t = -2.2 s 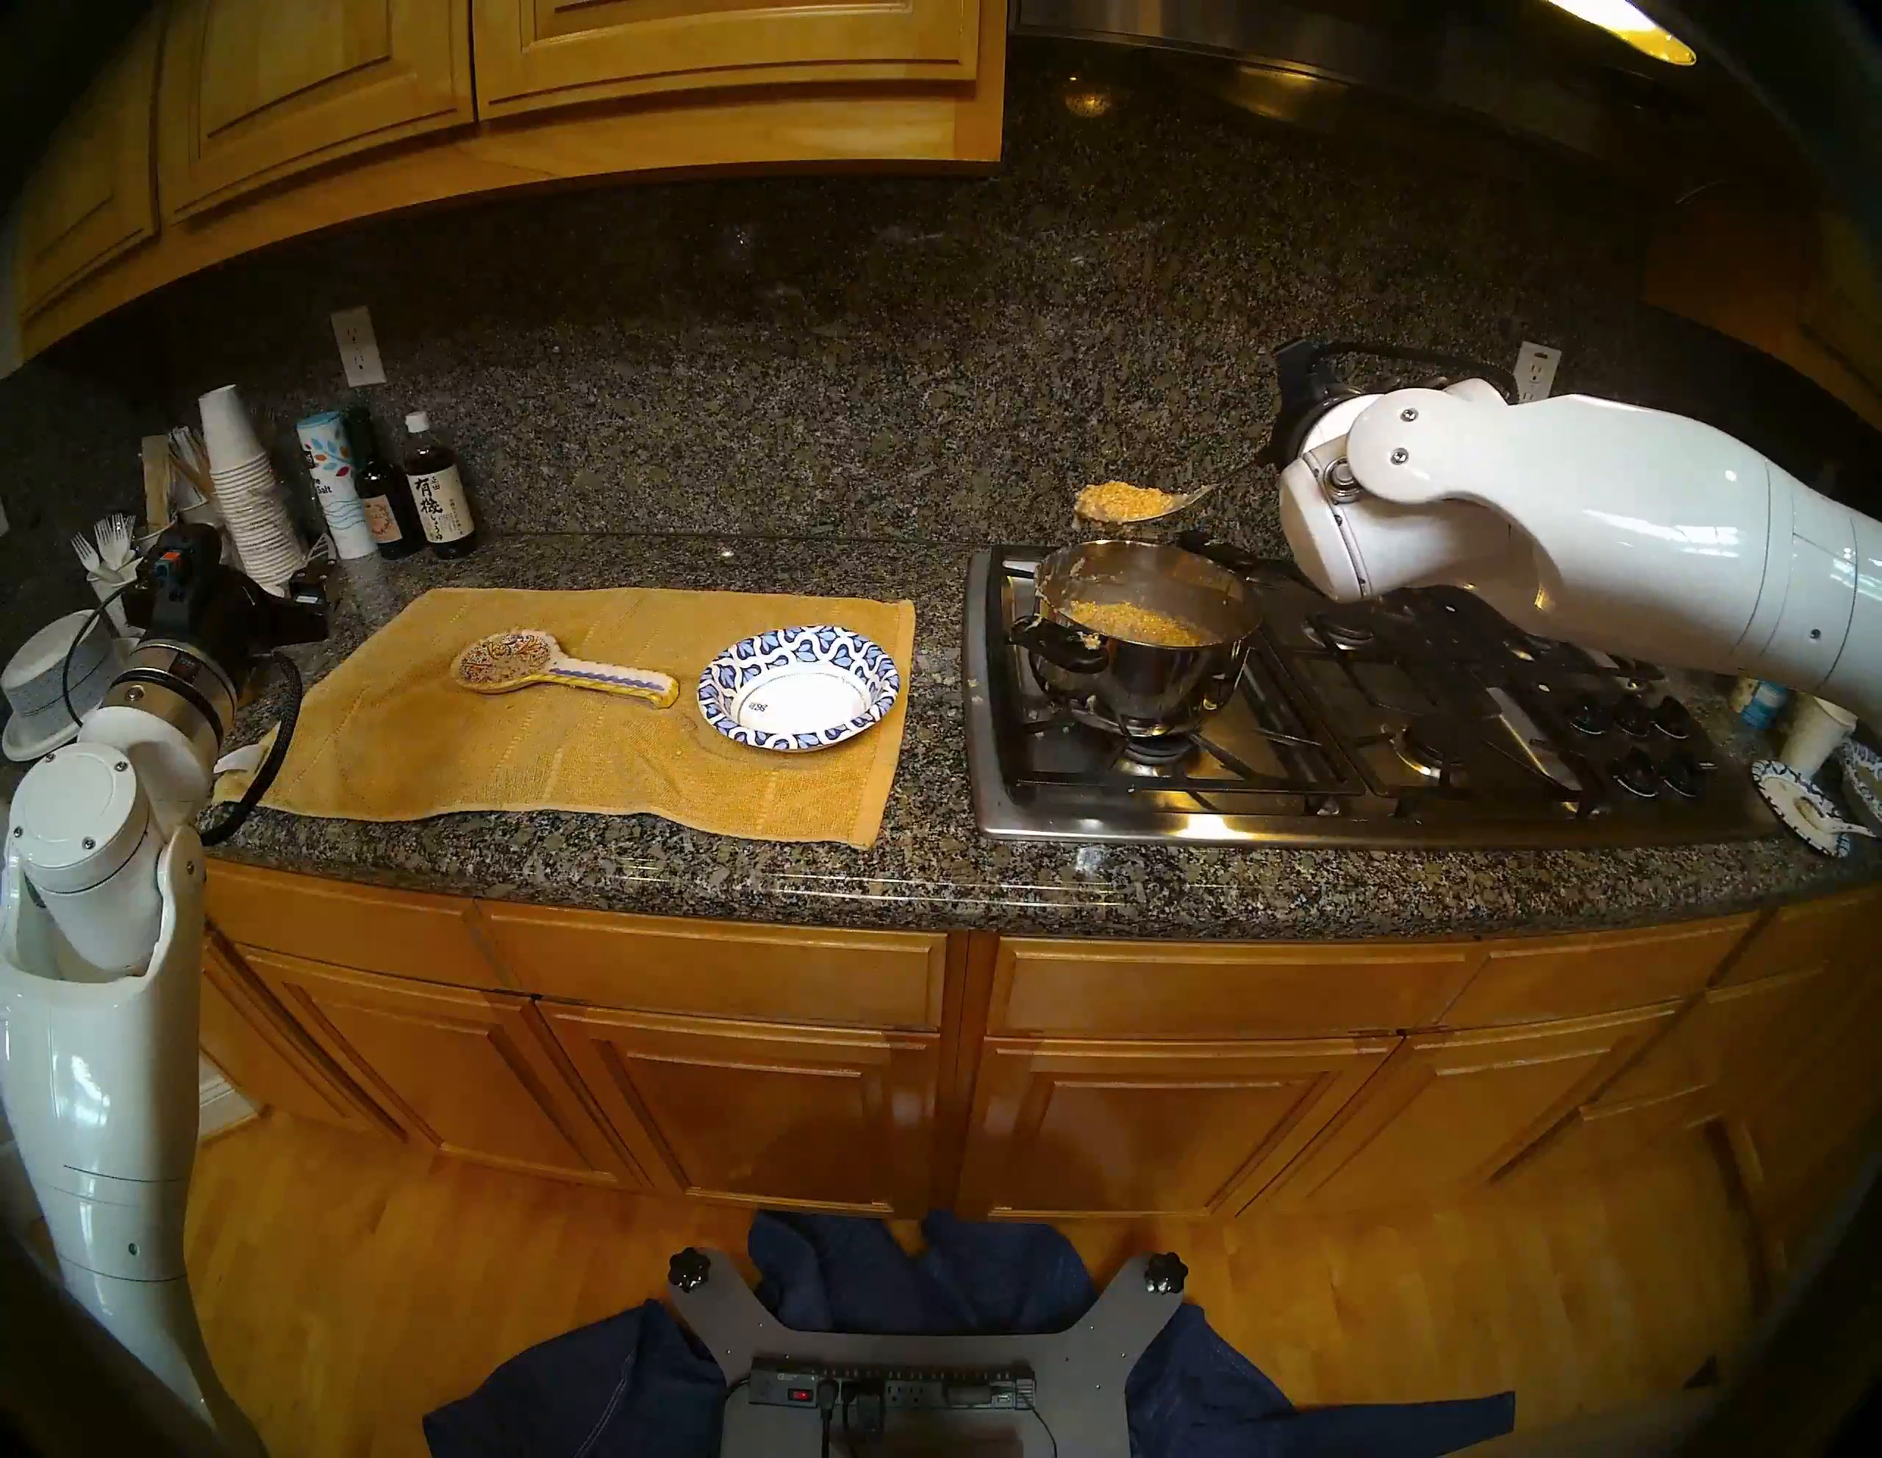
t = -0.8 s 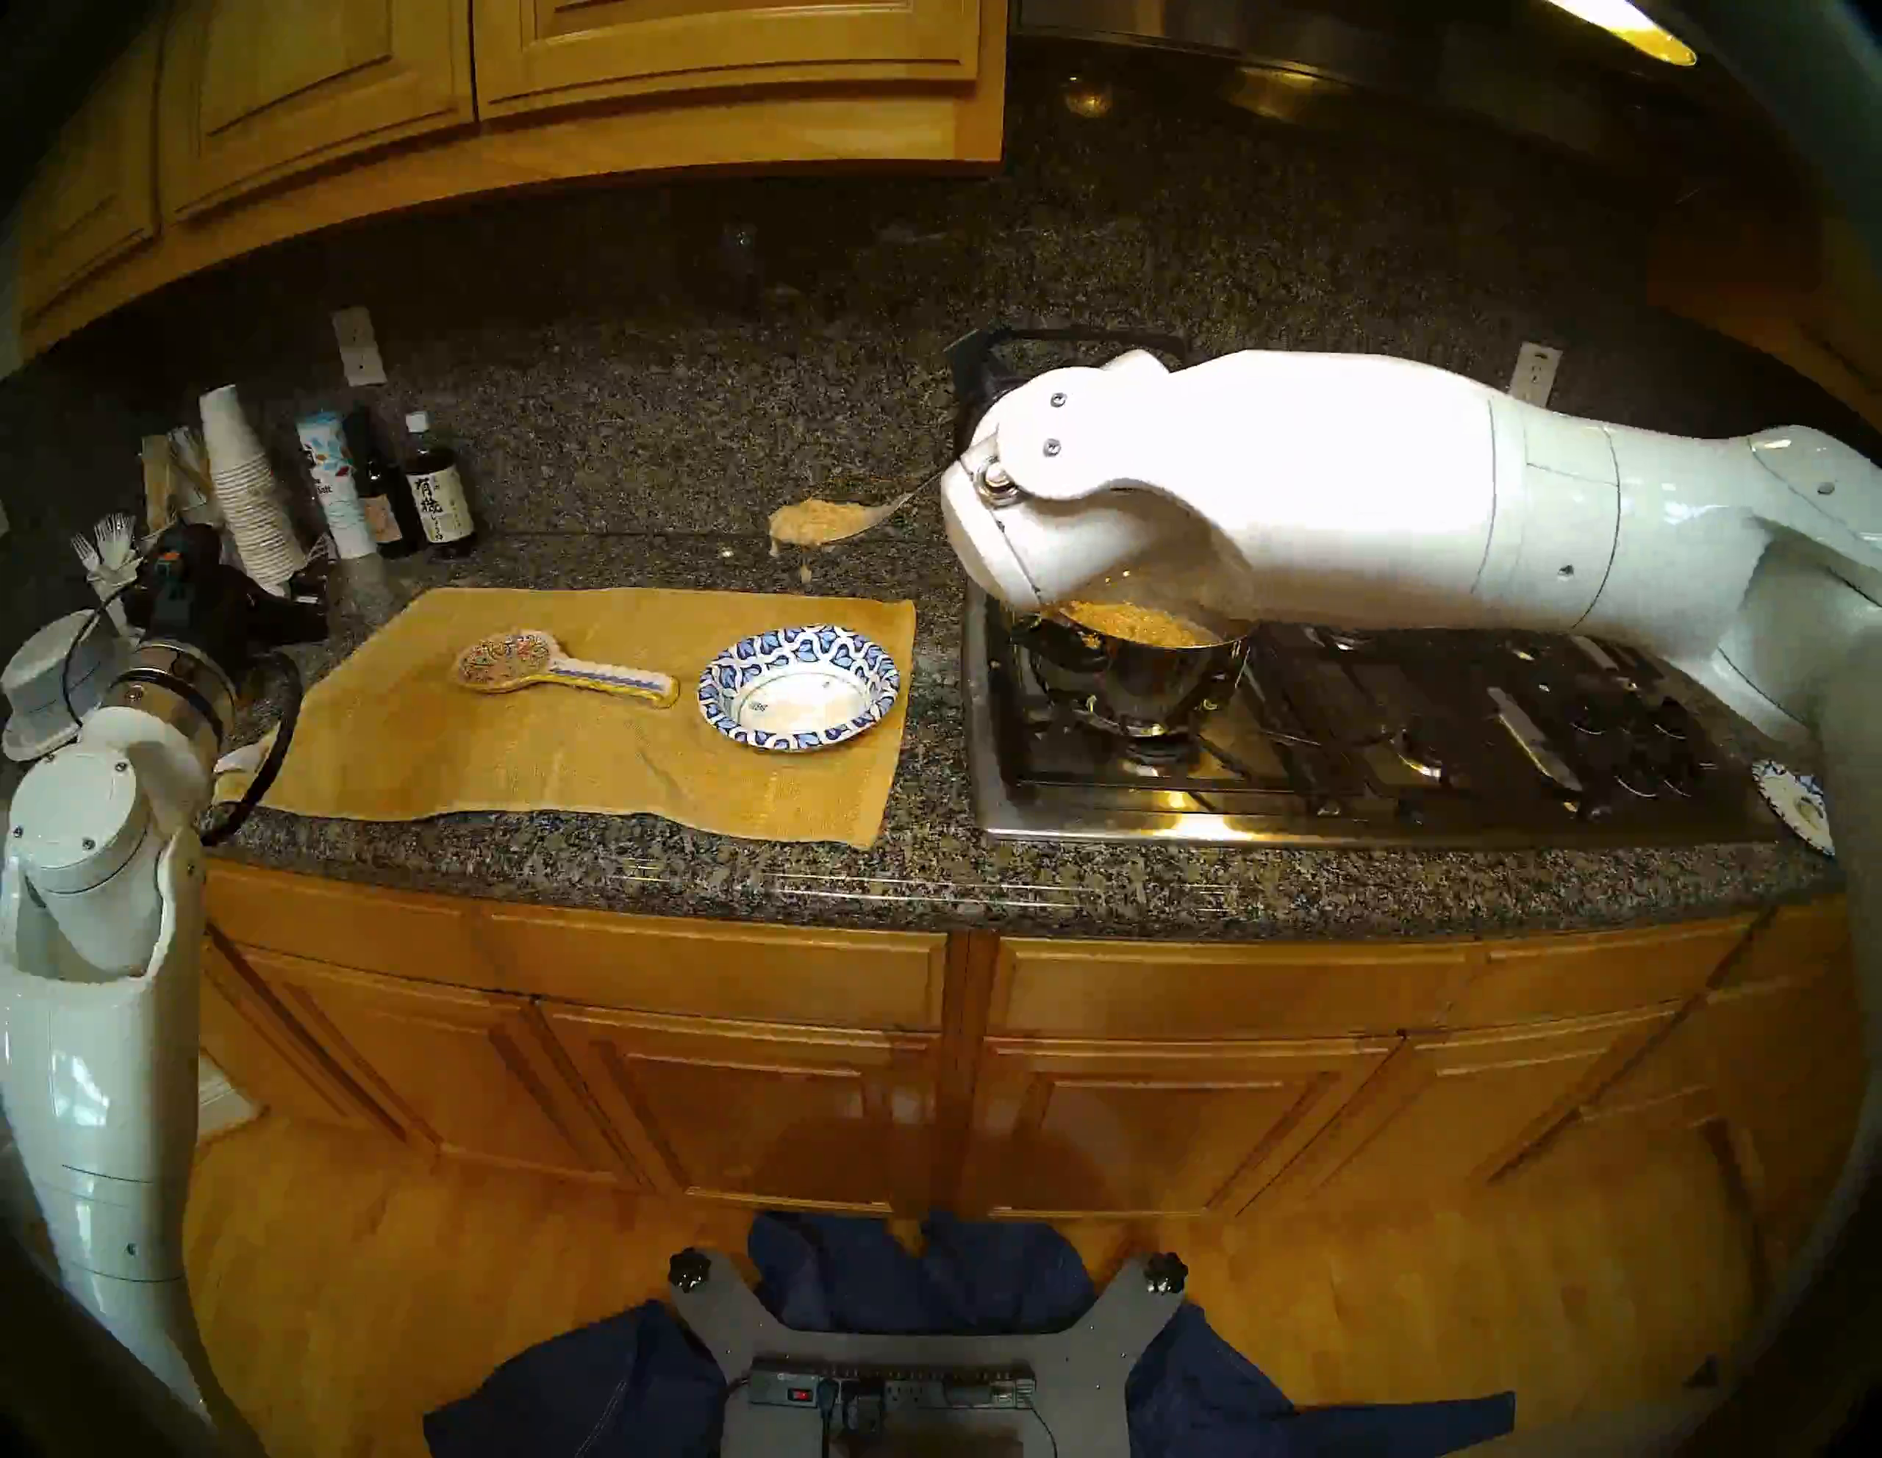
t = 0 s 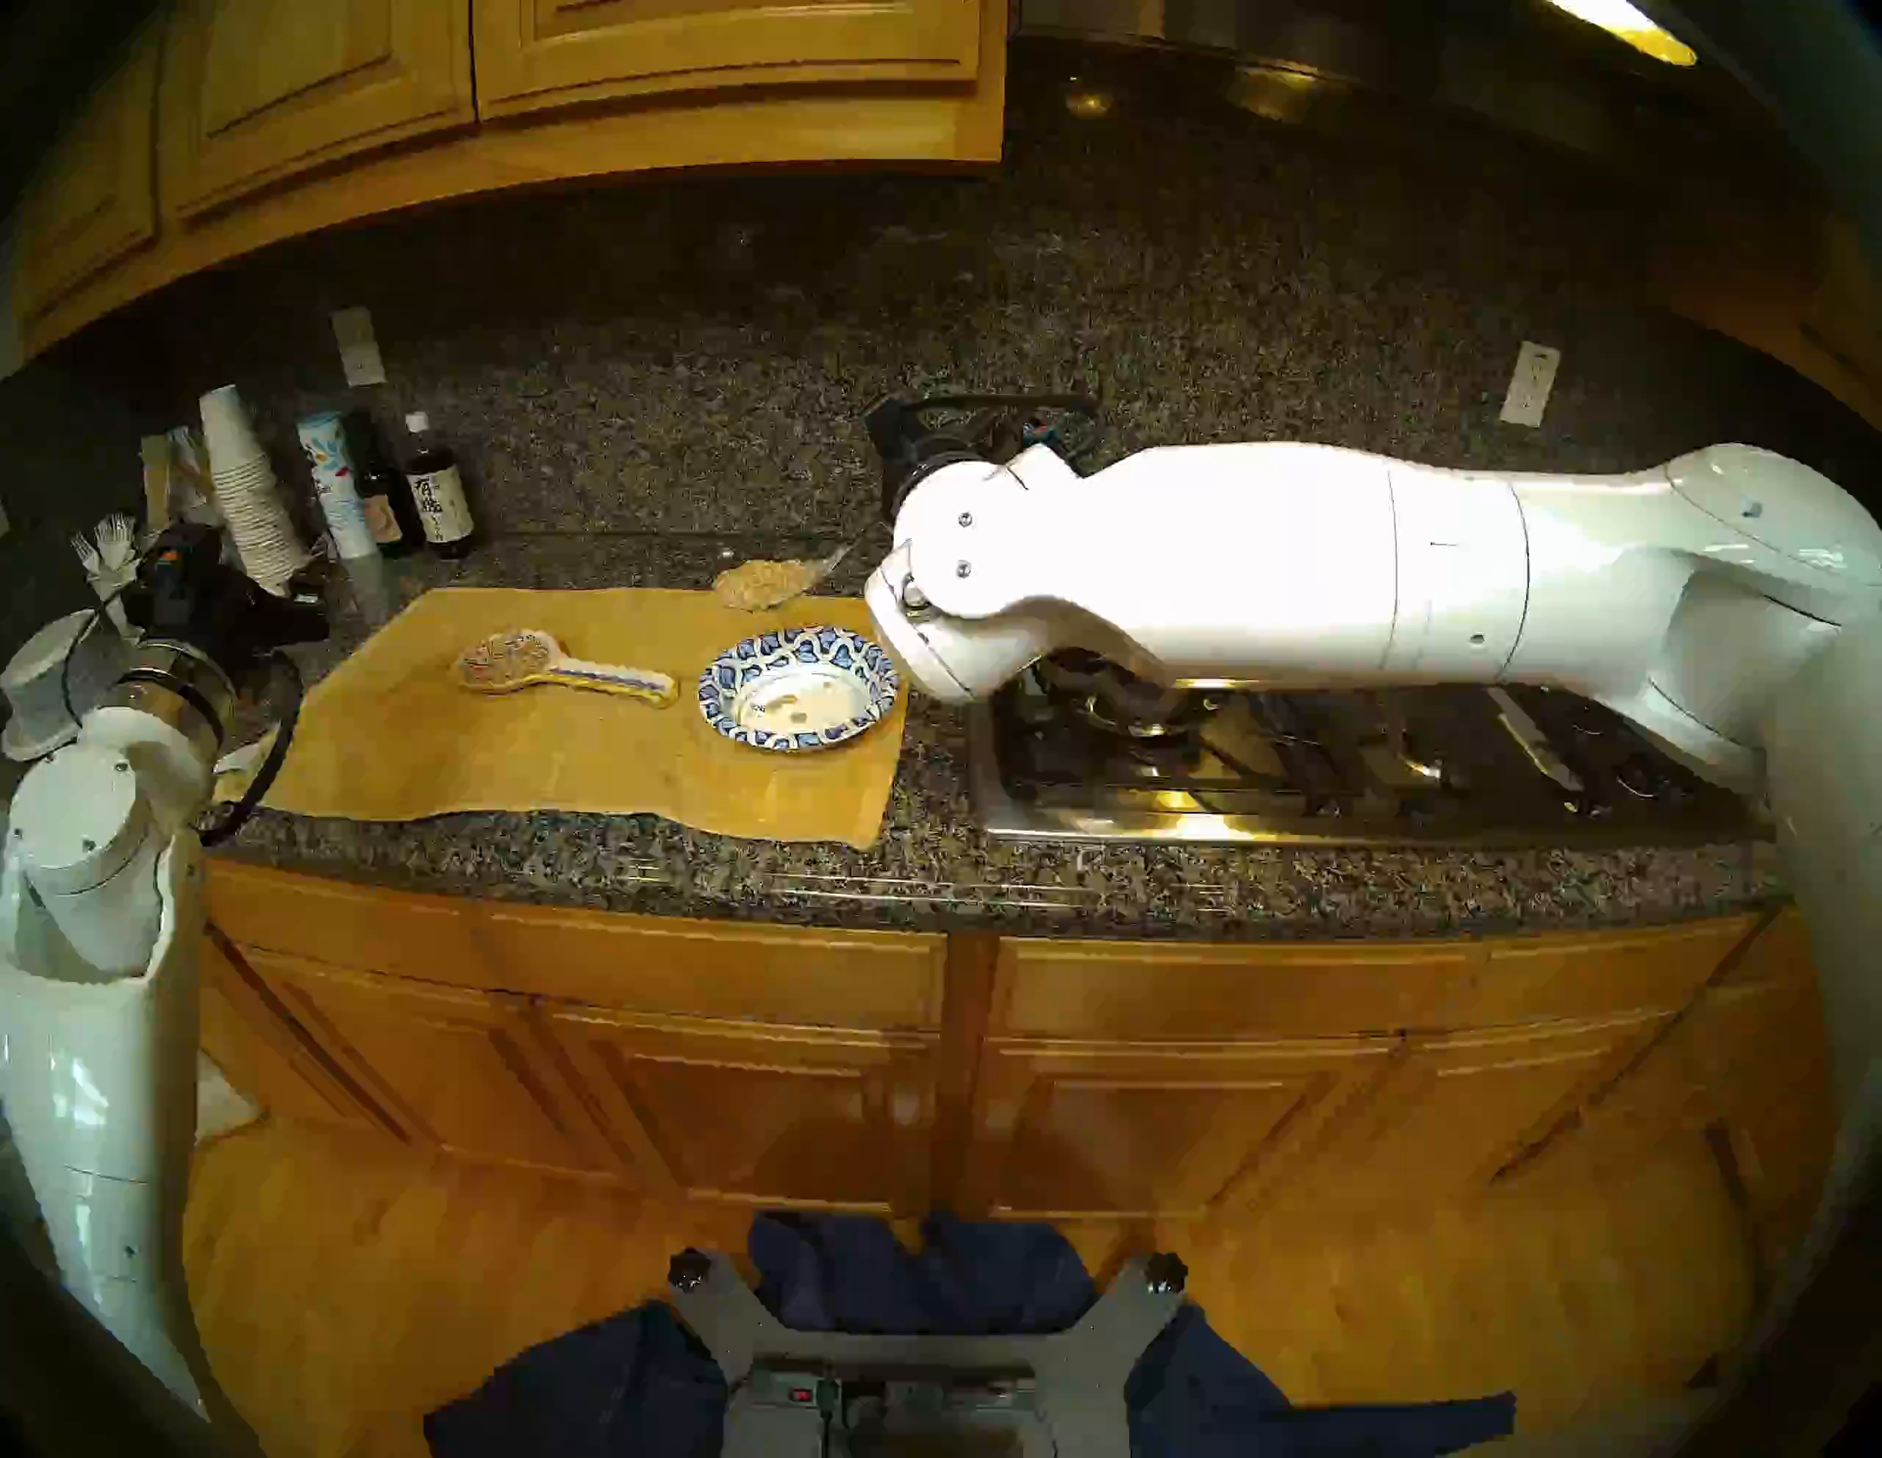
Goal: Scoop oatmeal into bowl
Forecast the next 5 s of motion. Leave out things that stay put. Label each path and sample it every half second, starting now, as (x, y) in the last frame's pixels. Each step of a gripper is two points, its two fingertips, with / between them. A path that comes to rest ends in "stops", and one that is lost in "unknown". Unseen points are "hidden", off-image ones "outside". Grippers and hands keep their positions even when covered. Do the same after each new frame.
black-handled metal serving spoon: (850, 544) (859, 561) (870, 567) (866, 565) (832, 579) (806, 591) (782, 606) (775, 596) (766, 617) (759, 634) (772, 575)
robot's right gripper: (926, 474)/(924, 472) (925, 495)/(923, 494) (923, 500)/(920, 499) (901, 487)/(898, 487) (856, 500)/(853, 501) (809, 536)/(806, 537) (773, 562)/(771, 565) (760, 539)/(758, 541) (755, 560)/(754, 563) (760, 621)/(758, 623) (778, 519)/(776, 521)

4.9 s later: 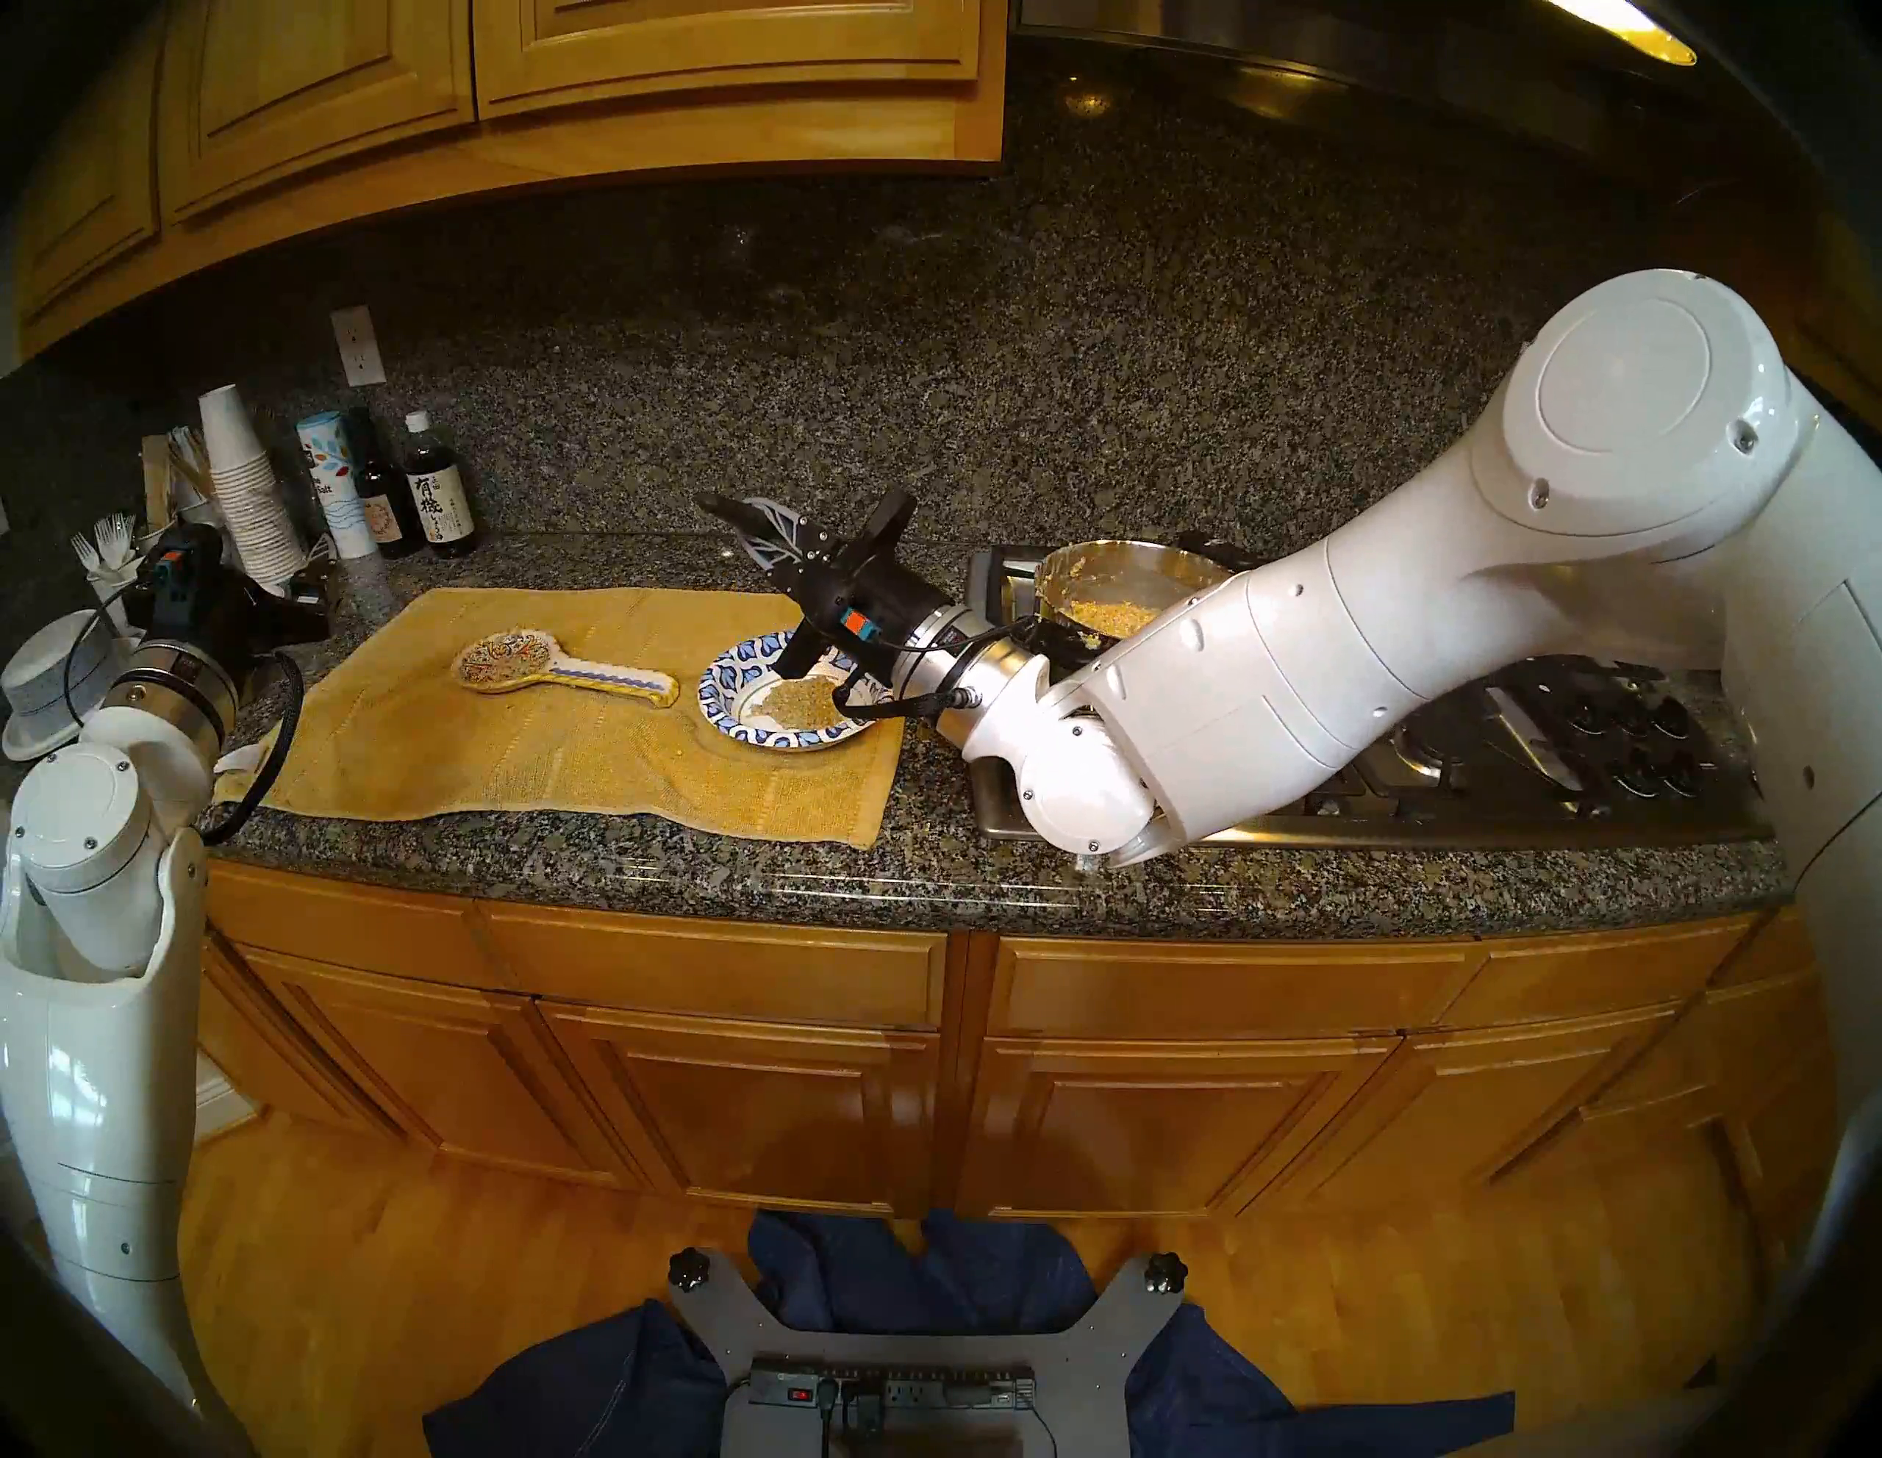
black-handled metal serving spoon: (770, 585) (779, 535) (796, 489) (829, 465) (876, 517) (979, 466) (1128, 434) (1194, 433) (1199, 445) (1204, 457) (1192, 478)
robot's right gripper: (776, 539)/(774, 541) (783, 480)/(781, 483) (792, 450)/(790, 452) (846, 415)/(843, 416) (917, 464)/(915, 463) (1028, 394)/(1026, 393) (1210, 362)/(1208, 360) (1319, 418)/(1317, 416) (1368, 482)/(1366, 481) (1291, 421)/(1288, 421) (1211, 416)/(1209, 417)

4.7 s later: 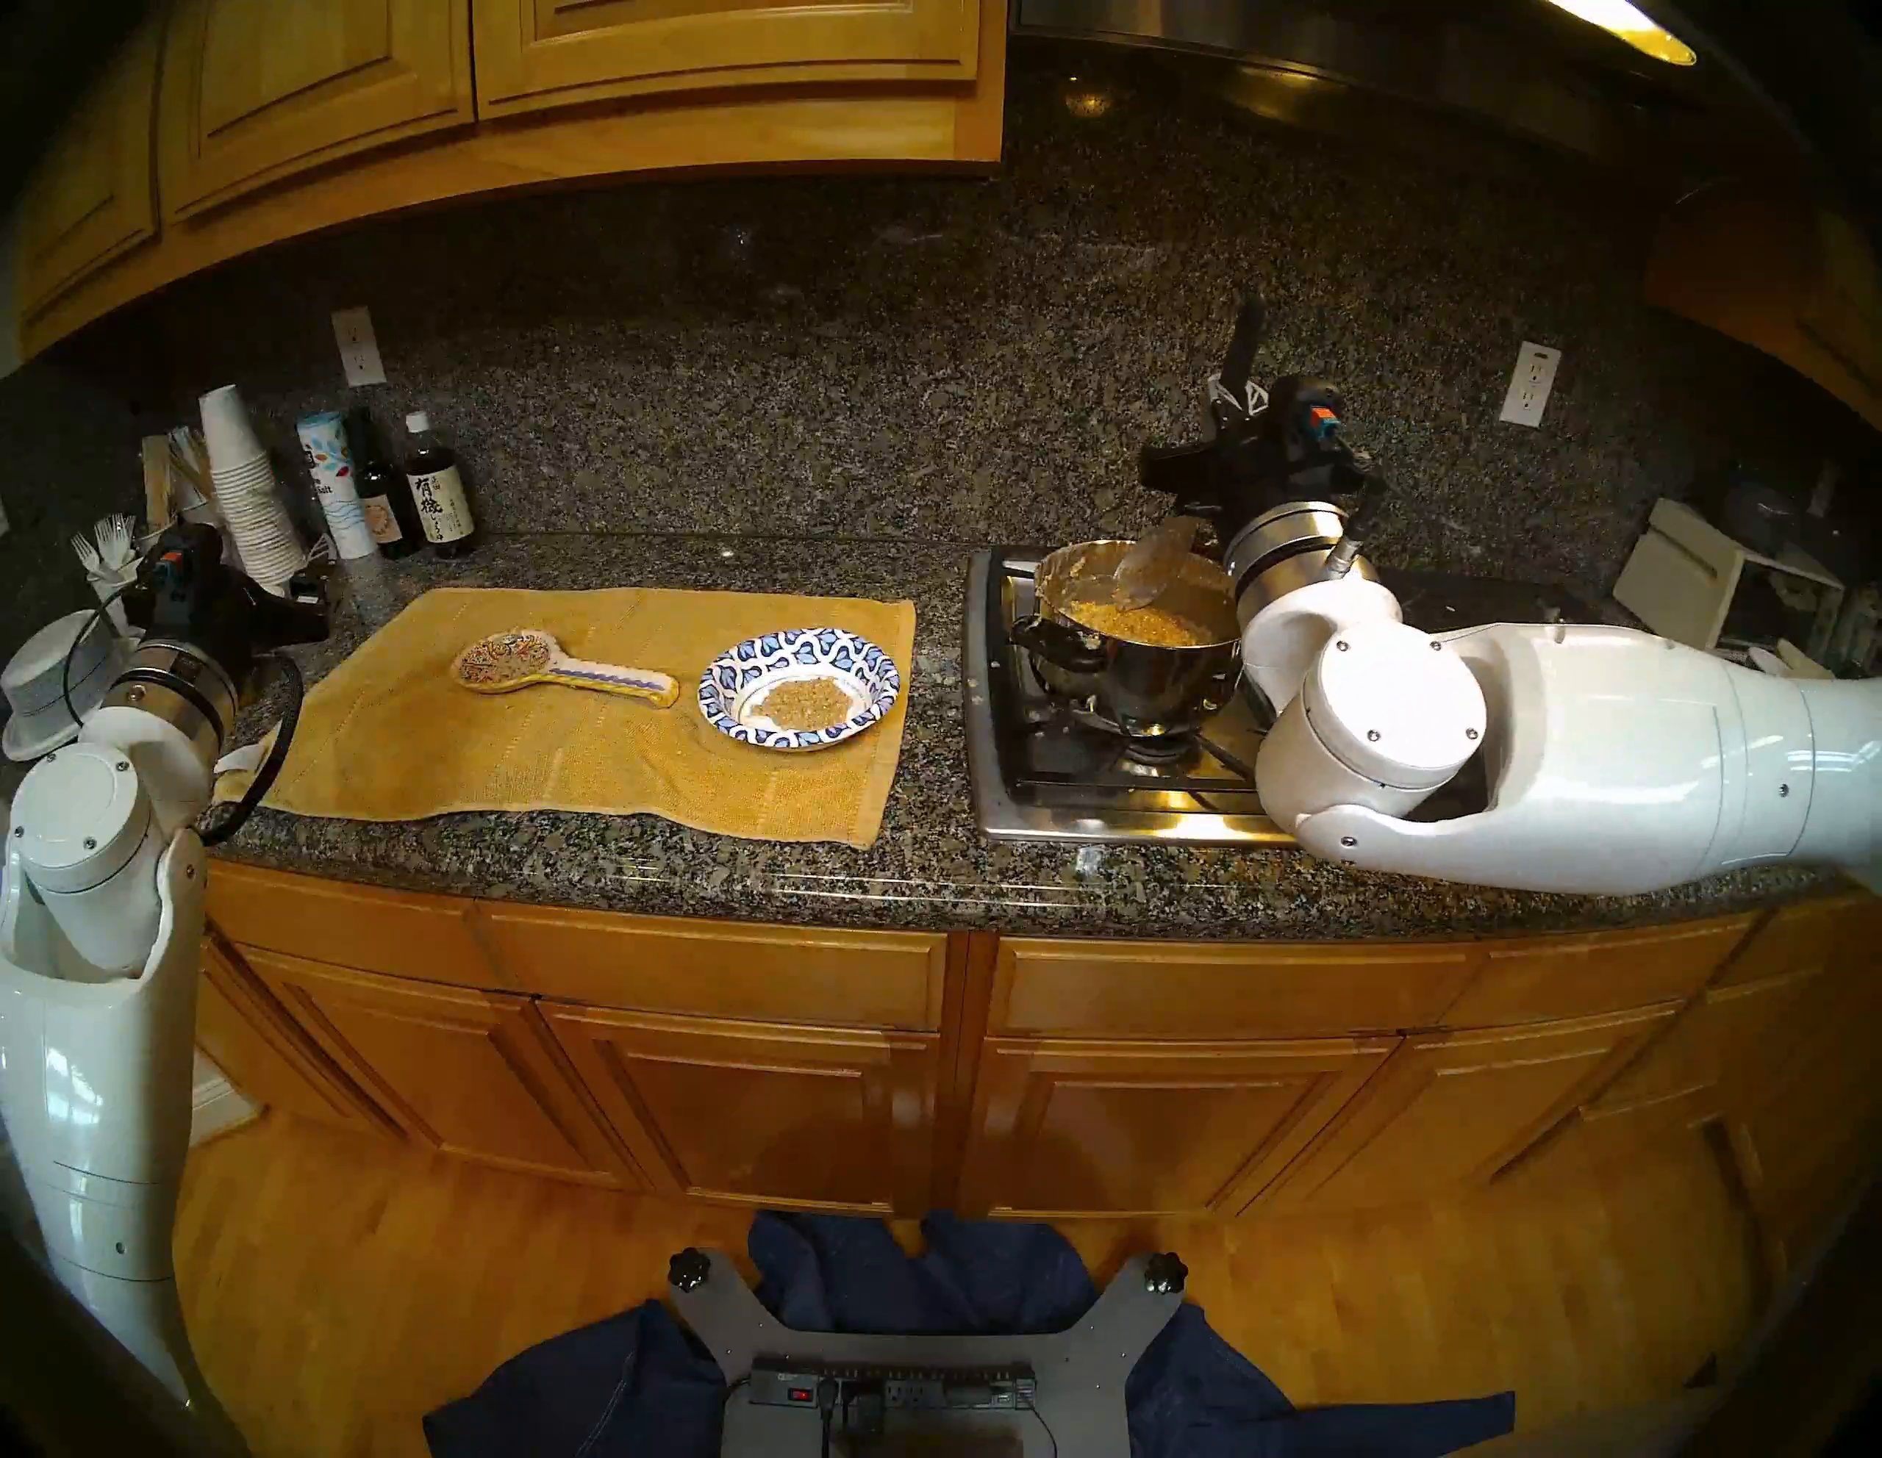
black-handled metal serving spoon: (1206, 461) (1184, 488) (1163, 529) (1166, 537) (1175, 536) (1183, 537) (1190, 548) (1170, 557) (1192, 575) (1223, 583) (1233, 584)
robot's right gripper: (1239, 410)/(1236, 410) (1202, 431)/(1199, 431) (1177, 487)/(1174, 488) (1170, 508)/(1168, 509) (1160, 525)/(1158, 527) (1224, 505)/(1222, 505) (1236, 530)/(1234, 529) (1179, 557)/(1177, 556) (1221, 573)/(1219, 572) (1283, 576)/(1282, 574) (1286, 589)/(1286, 586)

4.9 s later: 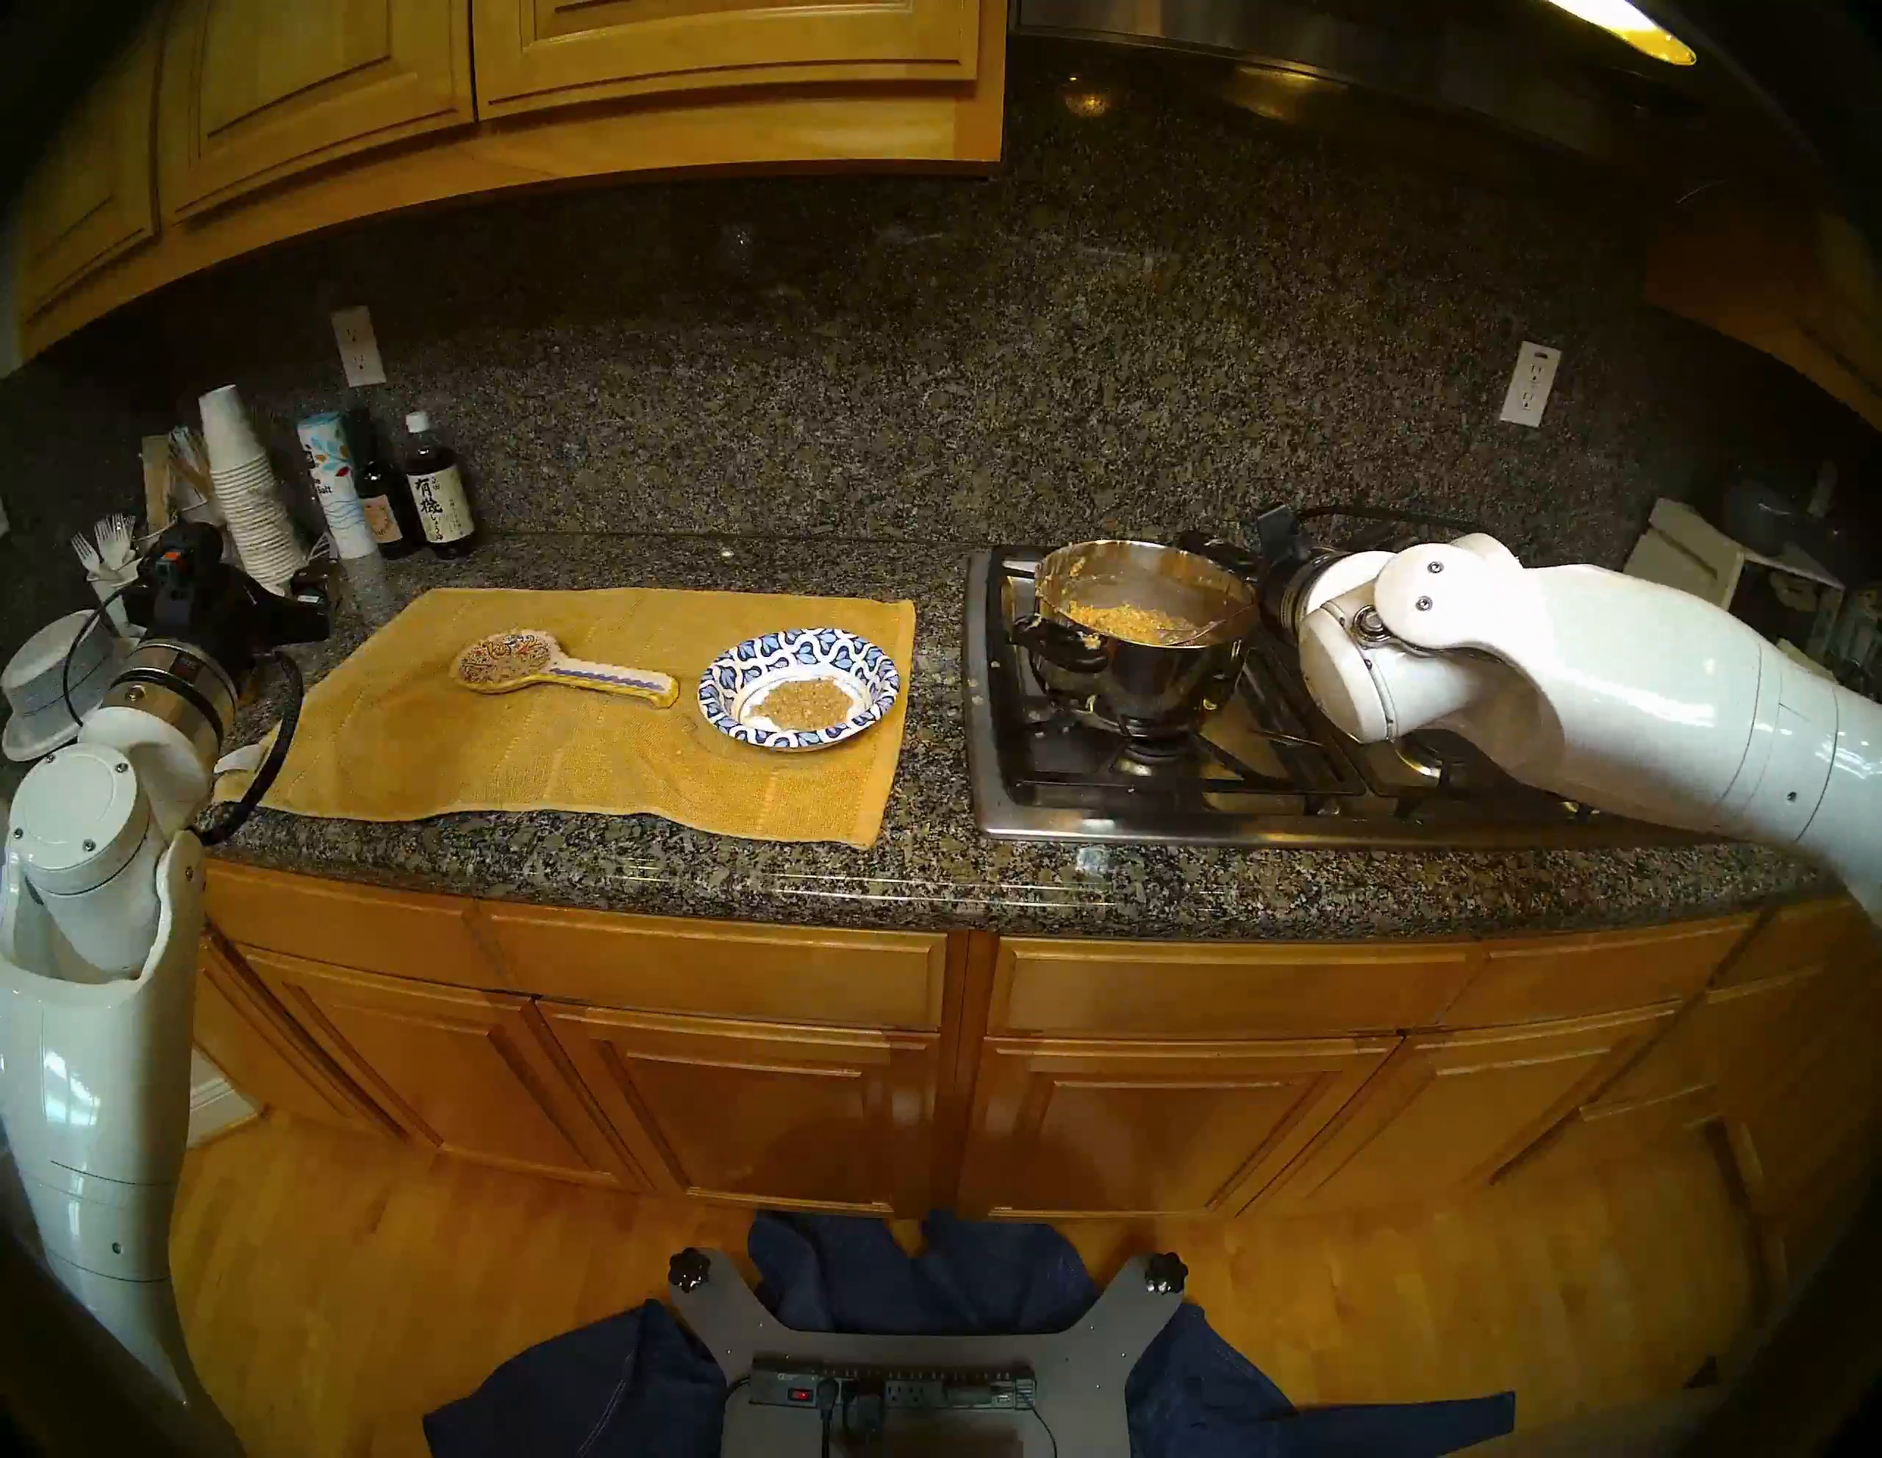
black-handled metal serving spoon: (1232, 588) (1234, 570) (1237, 552) (1239, 539) (1239, 543) (1227, 534) (1182, 519) (1050, 510) (935, 534) (874, 572) (867, 590)
robot's right gripper: (1287, 588)/(1286, 586) (1288, 583)/(1287, 581) (1299, 545)/(1298, 543) (1301, 511)/(1301, 509) (1307, 517)/(1307, 514) (1295, 510)/(1294, 508) (1264, 490)/(1264, 488) (1126, 476)/(1126, 473) (995, 486)/(994, 484) (918, 546)/(916, 544) (895, 573)/(893, 572)

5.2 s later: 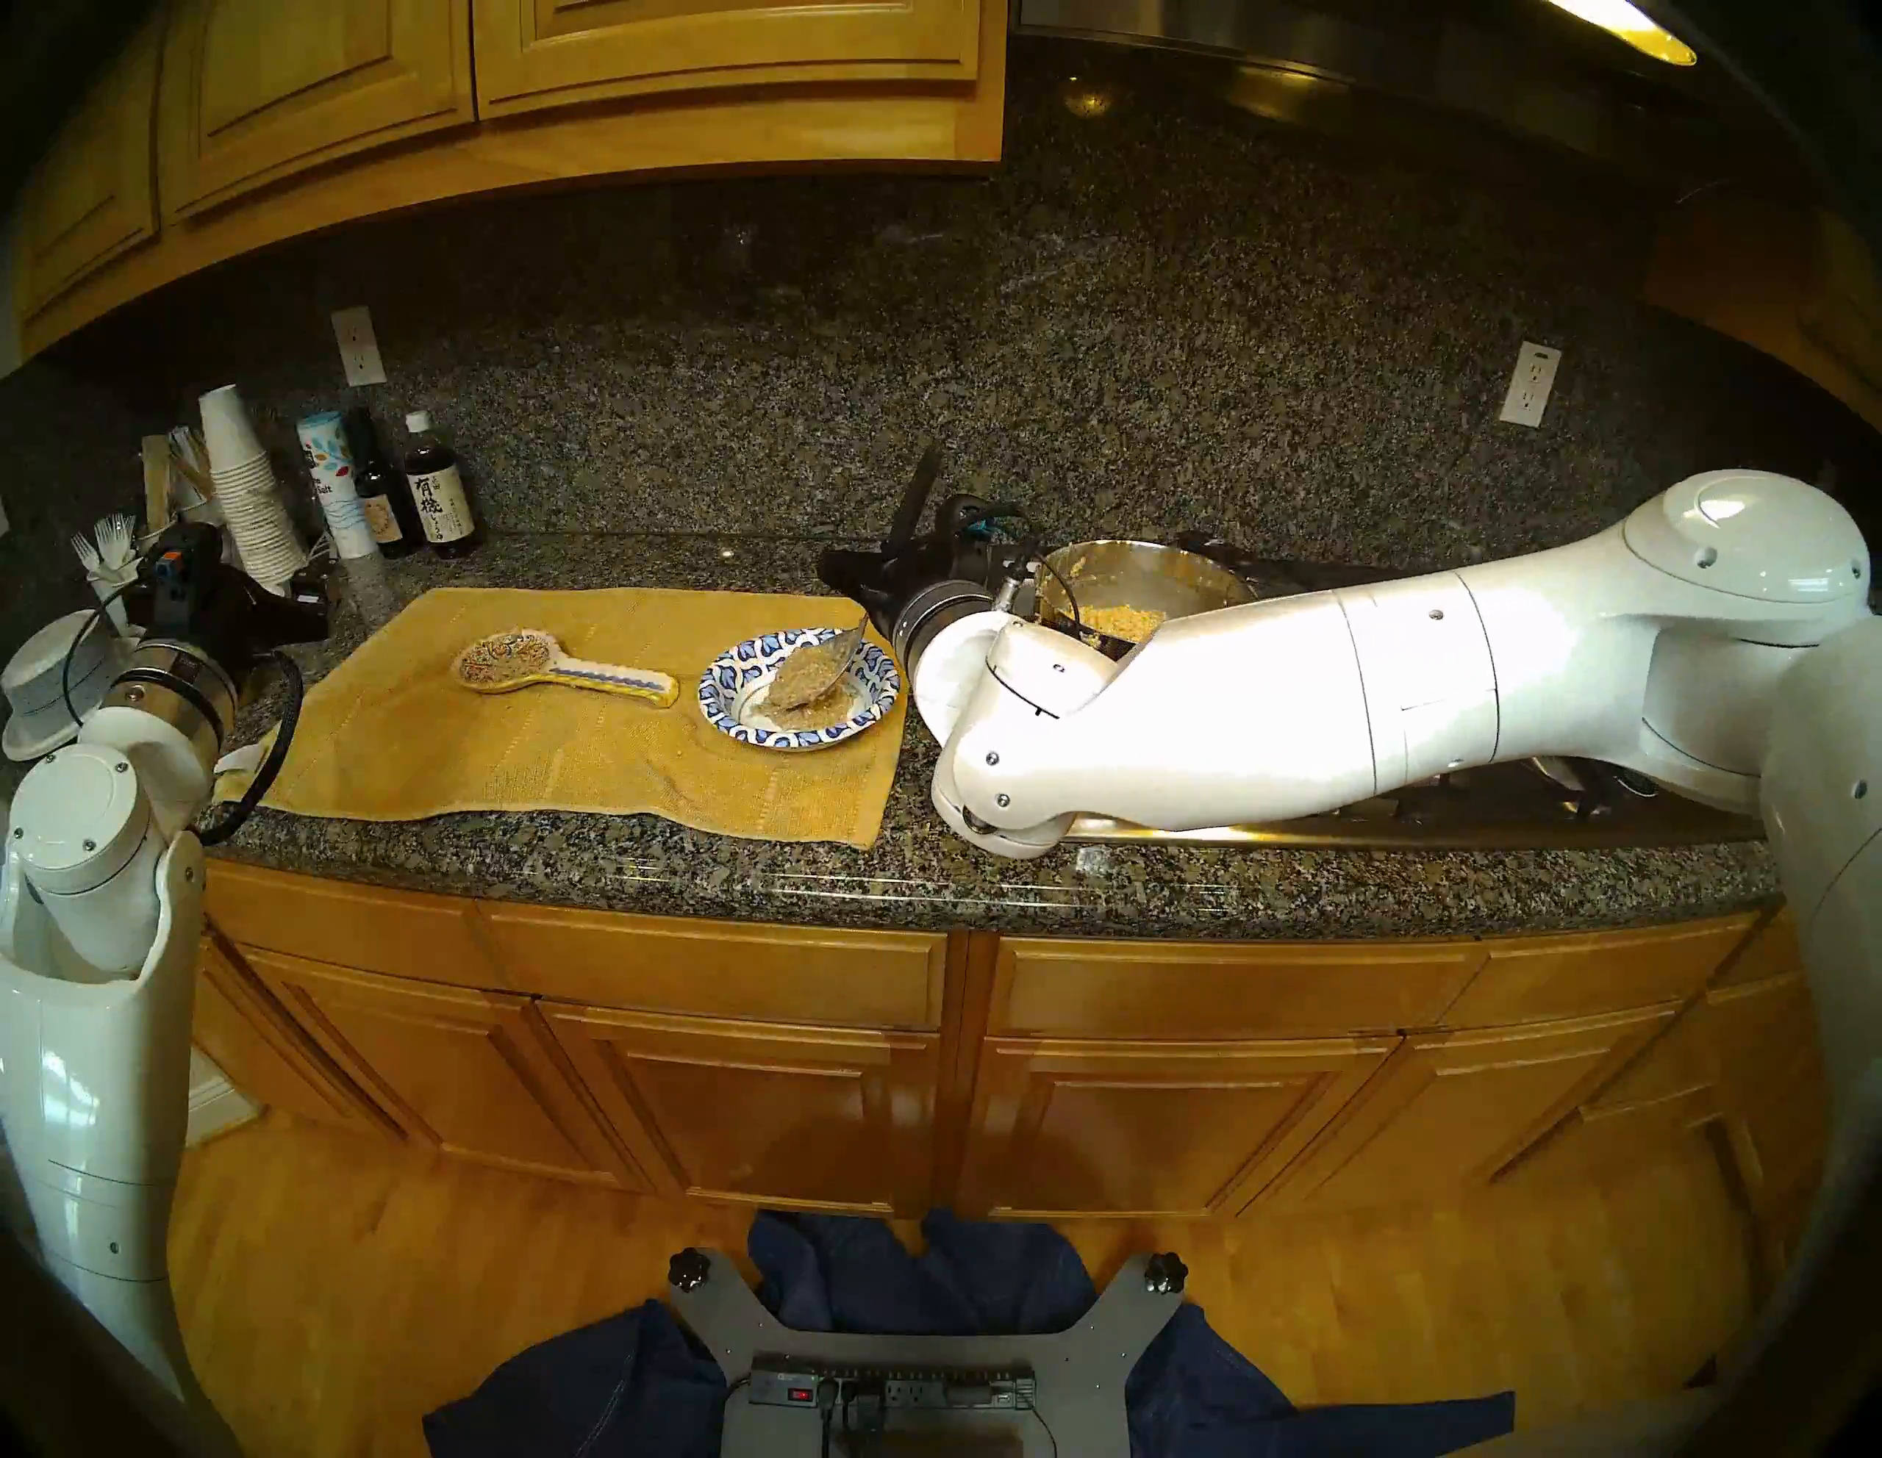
black-handled metal serving spoon: (865, 597) (827, 590) (798, 591) (774, 585) (750, 576) (743, 630) (753, 610) (772, 588) (788, 594) (800, 567) (813, 498)
robot's right gripper: (894, 566)/(891, 566) (845, 544)/(842, 545) (814, 555)/(812, 557) (784, 518)/(783, 521) (744, 513)/(743, 515) (760, 594)/(758, 597) (774, 574)/(771, 576) (782, 557)/(780, 560) (794, 567)/(792, 569) (808, 530)/(806, 532) (821, 498)/(818, 499)

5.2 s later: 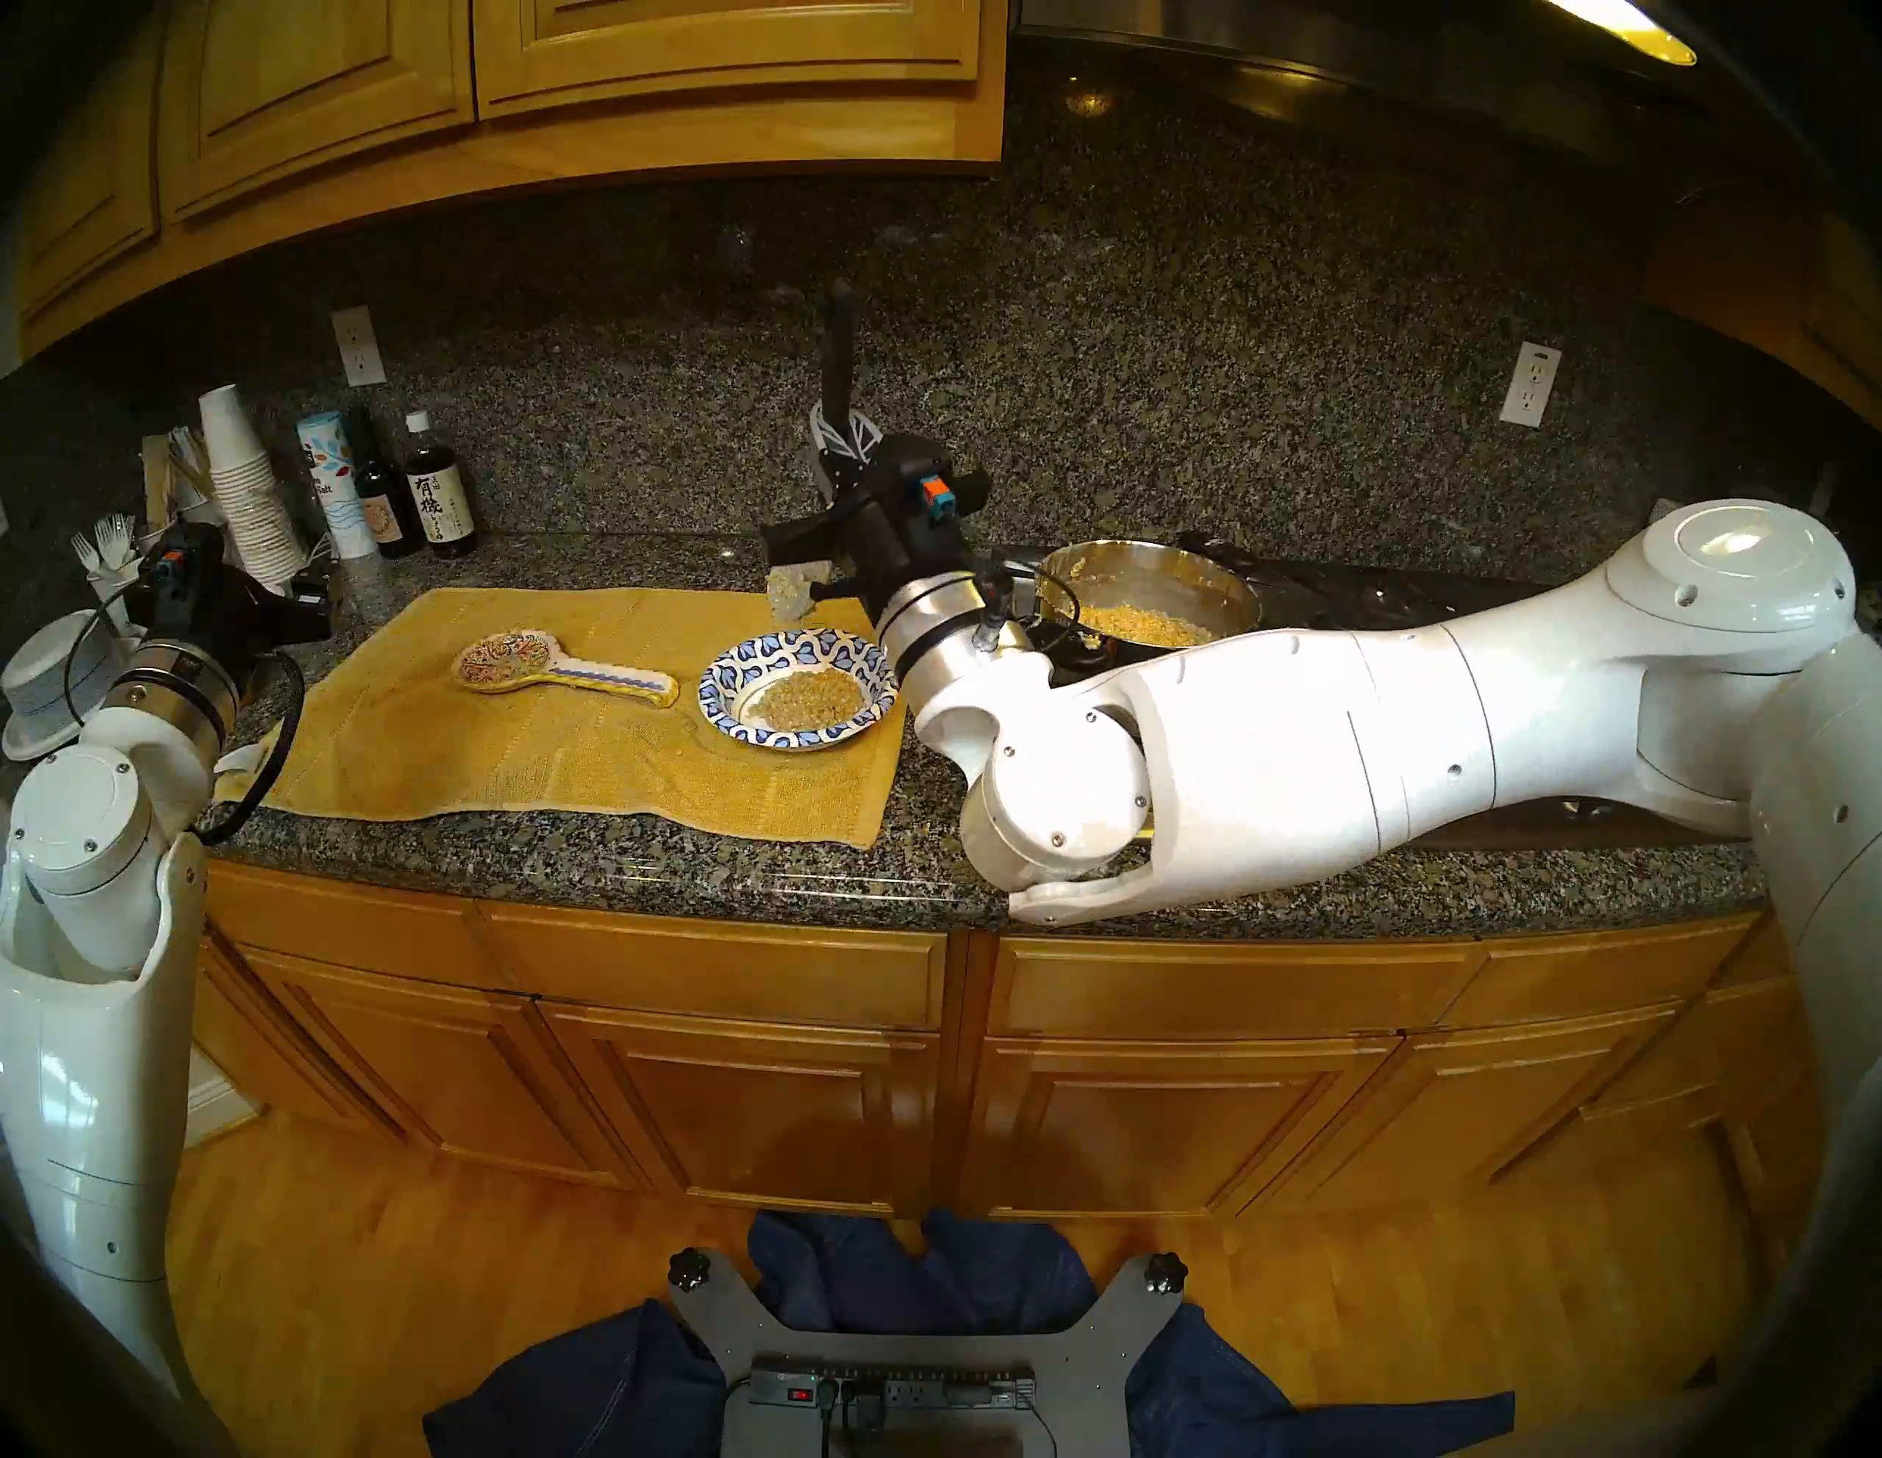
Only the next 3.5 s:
black-handled metal serving spoon: (818, 464) (973, 394) (1109, 428) (1225, 478) (1263, 558) (1268, 597) stops
robot's right gripper: (834, 458)/(831, 459) (989, 364)/(986, 364) (1177, 357)/(1174, 357) (1258, 439)/(1256, 438) (1310, 570)/(1307, 569) (1350, 595)/(1275, 564) (1361, 578)/(1269, 539) (1502, 480)/(1414, 422)

